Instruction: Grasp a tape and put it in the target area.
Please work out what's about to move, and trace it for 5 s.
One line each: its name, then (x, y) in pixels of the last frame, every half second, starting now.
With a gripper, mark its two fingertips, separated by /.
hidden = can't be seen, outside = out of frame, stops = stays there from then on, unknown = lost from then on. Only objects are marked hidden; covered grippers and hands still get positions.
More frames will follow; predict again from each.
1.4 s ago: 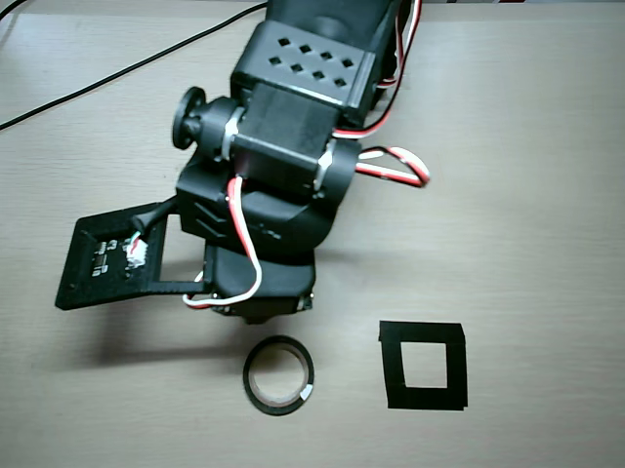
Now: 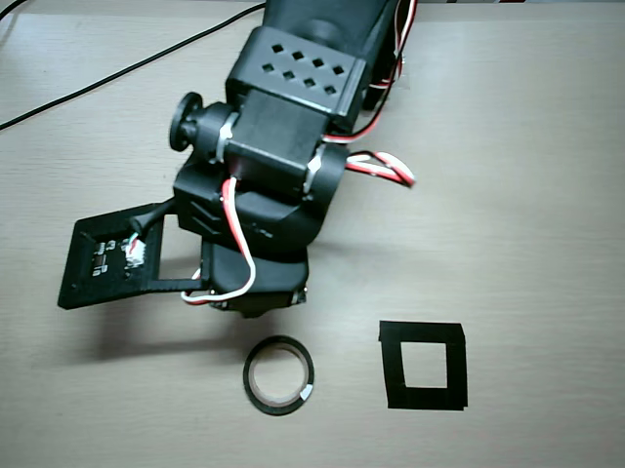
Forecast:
black tape roll: (278, 375) (278, 375) (278, 375) (278, 375) (291, 374) (356, 387) (418, 382) (447, 375) (434, 371) (429, 367) hidden
robot gripper: (253, 314)/(252, 302) (285, 328)/(281, 309) (284, 354)/(278, 318) (278, 367)/(273, 331) (286, 354)/(284, 339) (352, 363)/(348, 348) (411, 357)/(405, 343) (437, 351)/(431, 339) (425, 348)/(419, 335) (424, 358)/(413, 332) (420, 370)/(407, 336)

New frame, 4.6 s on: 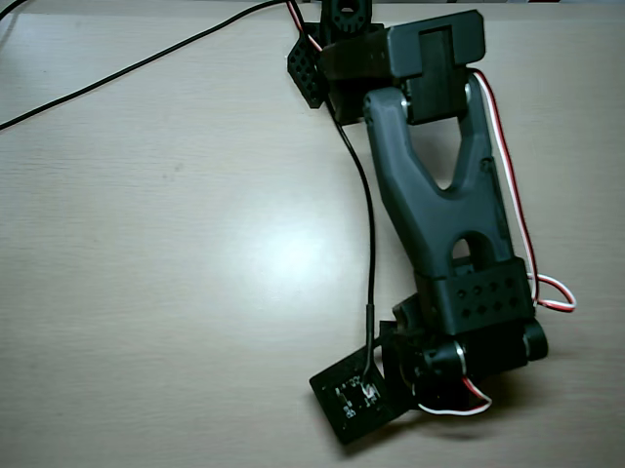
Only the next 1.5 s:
robot gripper: (424, 361)/(412, 331) (419, 372)/(406, 337) (298, 402)/(292, 360) (273, 393)/(268, 354)

